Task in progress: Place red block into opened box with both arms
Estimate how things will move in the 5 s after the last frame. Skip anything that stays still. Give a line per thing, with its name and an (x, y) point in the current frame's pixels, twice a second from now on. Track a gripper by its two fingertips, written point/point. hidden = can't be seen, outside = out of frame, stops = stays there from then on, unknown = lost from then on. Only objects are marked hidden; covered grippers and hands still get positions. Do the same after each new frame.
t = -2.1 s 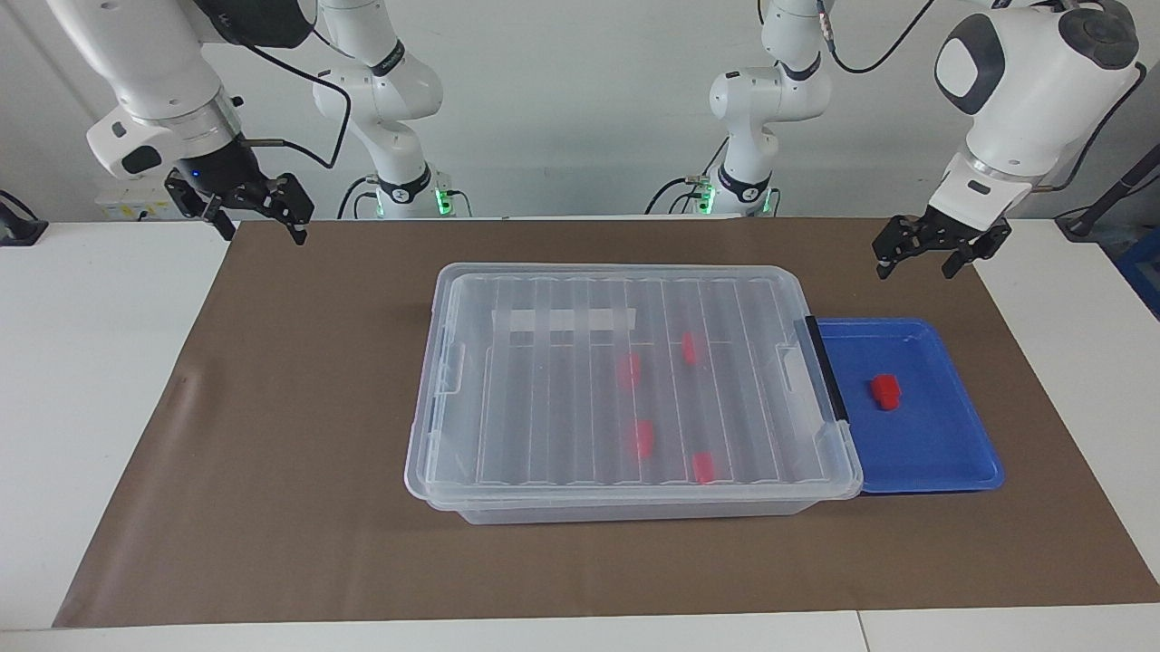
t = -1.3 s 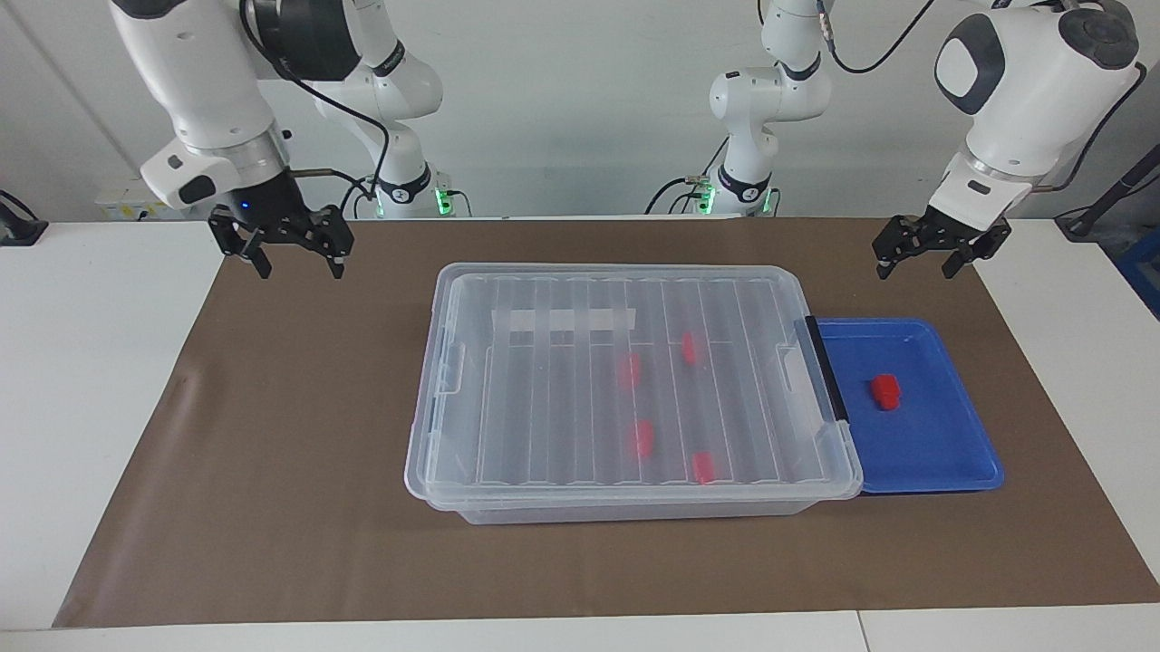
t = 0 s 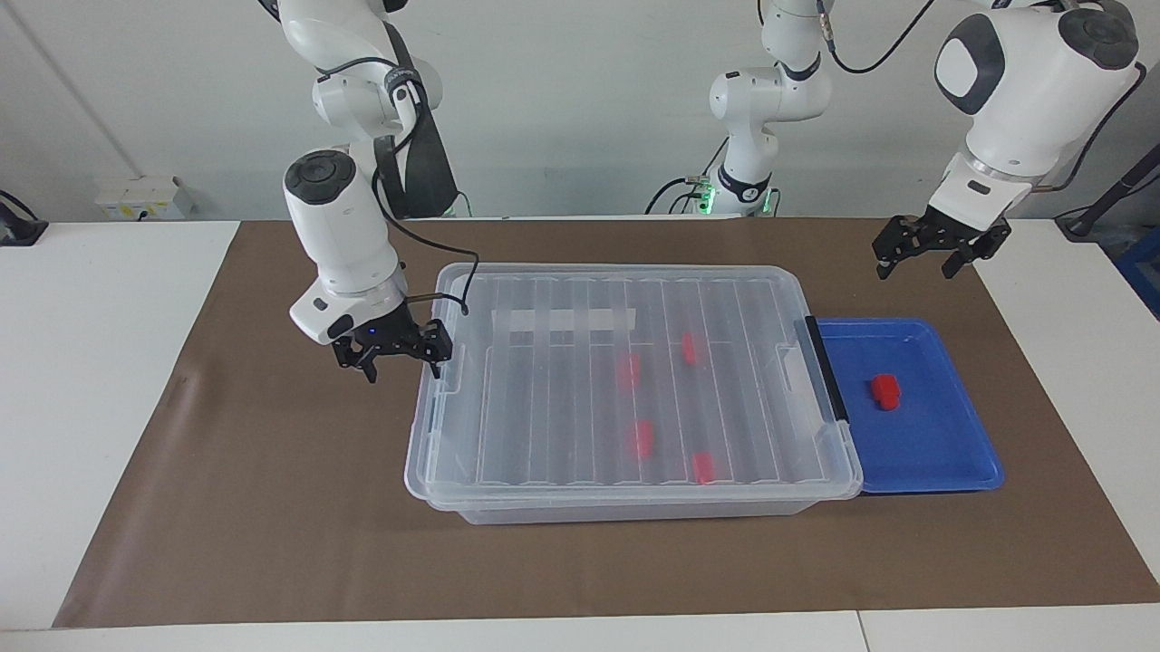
clear plastic box lid: (625, 379) (601, 377) (557, 379) (519, 377) (500, 375) (492, 375) stops
robot's left gripper: (887, 273)/(947, 272) (887, 273)/(947, 272) (887, 273)/(947, 272) (887, 273)/(947, 272) (887, 273)/(947, 272) (887, 273)/(948, 271) (922, 286)/(979, 280) (901, 329)/(955, 324) (883, 365)/(932, 358) (868, 383)/(916, 378) (869, 385)/(914, 382)
robot's right gripper: (375, 378)/(435, 375) (352, 381)/(411, 380) (307, 384)/(367, 387) (266, 378)/(328, 383) (243, 375)/(307, 380) (234, 371)/(299, 377) (229, 363)/(296, 370) (240, 273)/(304, 282) (247, 236)/(309, 244) stops

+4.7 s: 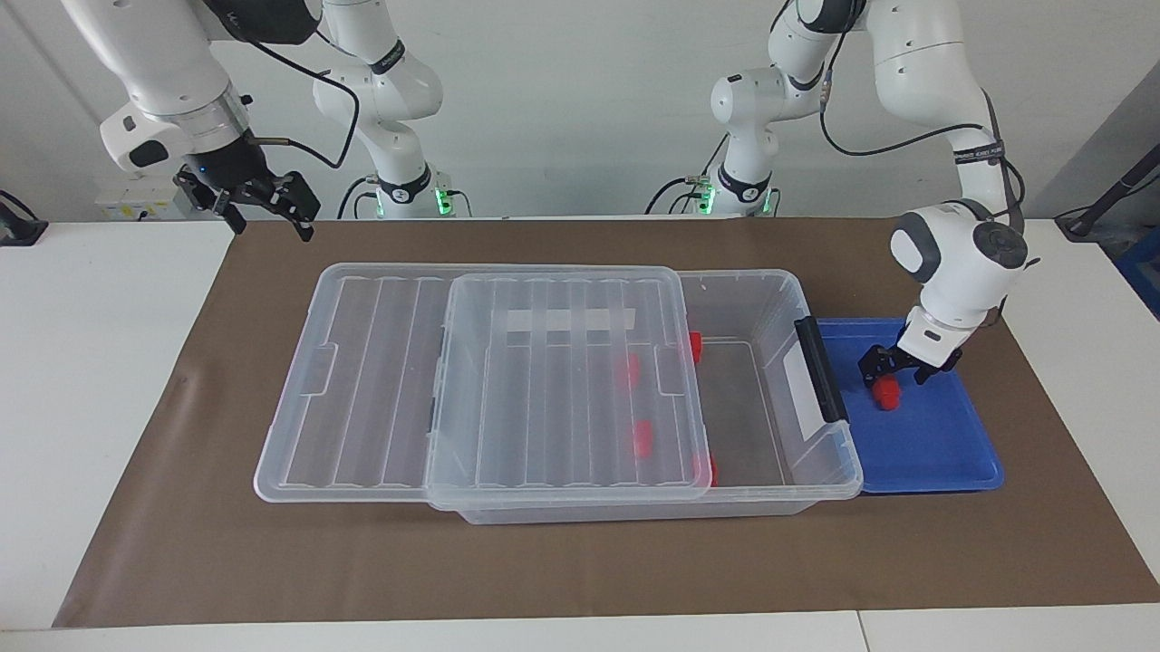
red block: (884, 391) (888, 391) (899, 384) (913, 357) (858, 337) (783, 353) (740, 388) (728, 413) stops
robot's left gripper: (871, 383)/(919, 379) (869, 386)/(906, 384) (883, 385)/(900, 384) (905, 349)/(924, 348) (848, 326)/(868, 321) (761, 345)/(780, 341) (728, 384)/(746, 380) (715, 411)/(732, 408) (714, 414)/(734, 410) (704, 412)/(748, 399) (722, 376)/(769, 361)

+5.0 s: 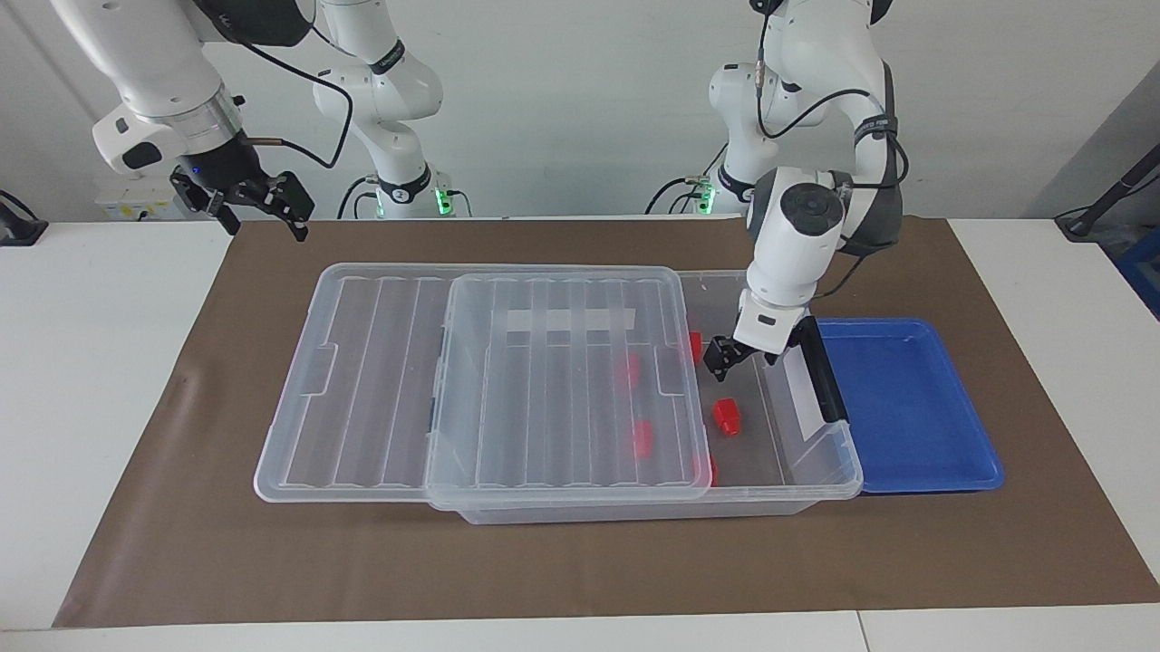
clear plastic box lid: (489, 375) (489, 375) (489, 375) (489, 375) (489, 375) (532, 375) (578, 375) (615, 377) (625, 379) stops
robot's left gripper: (721, 377)/(768, 362) (772, 322)/(822, 303) (864, 294)/(919, 274) (912, 275)/(968, 262) (905, 274)/(961, 261) (904, 274)/(960, 261) (899, 274)/(954, 262) stops
robot's right gripper: (238, 230)/(301, 236) (236, 230)/(299, 236) (230, 272)/(253, 273) (242, 367)/(243, 367) (279, 392)/(280, 392) (320, 394)/(321, 393) (375, 389)/(376, 389) (412, 383)/(412, 383) (415, 383)/(416, 383) (347, 386)/(382, 385) (256, 283)/(319, 294)

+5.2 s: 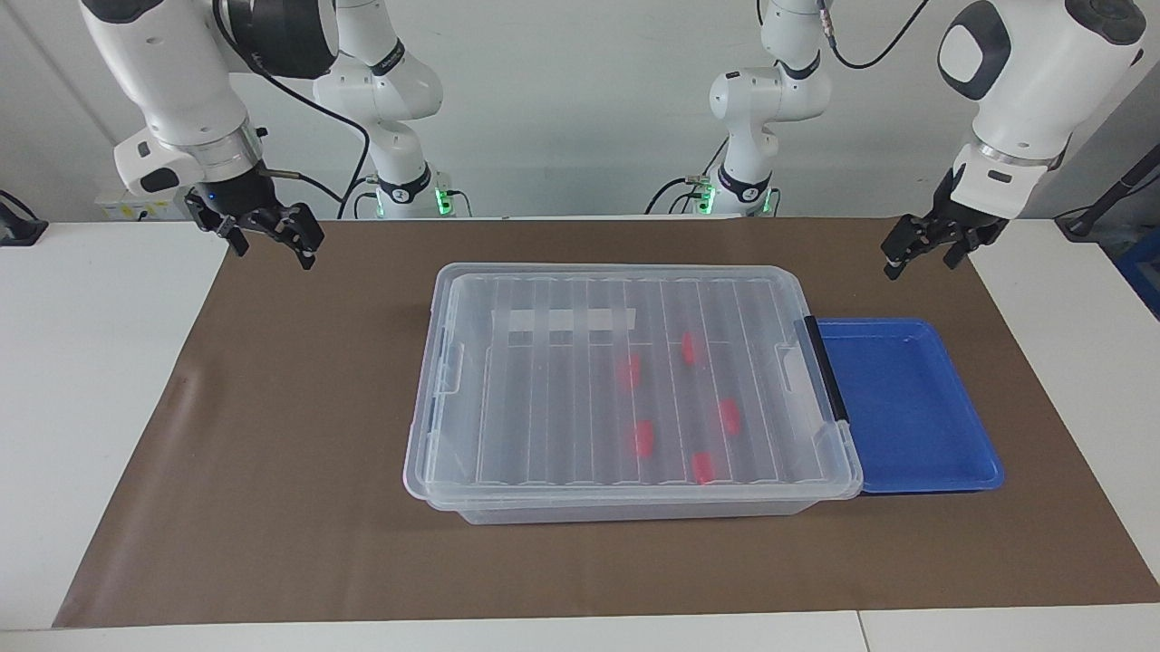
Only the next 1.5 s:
robot's right gripper: (245, 252)/(308, 265) (252, 233)/(315, 243) stops

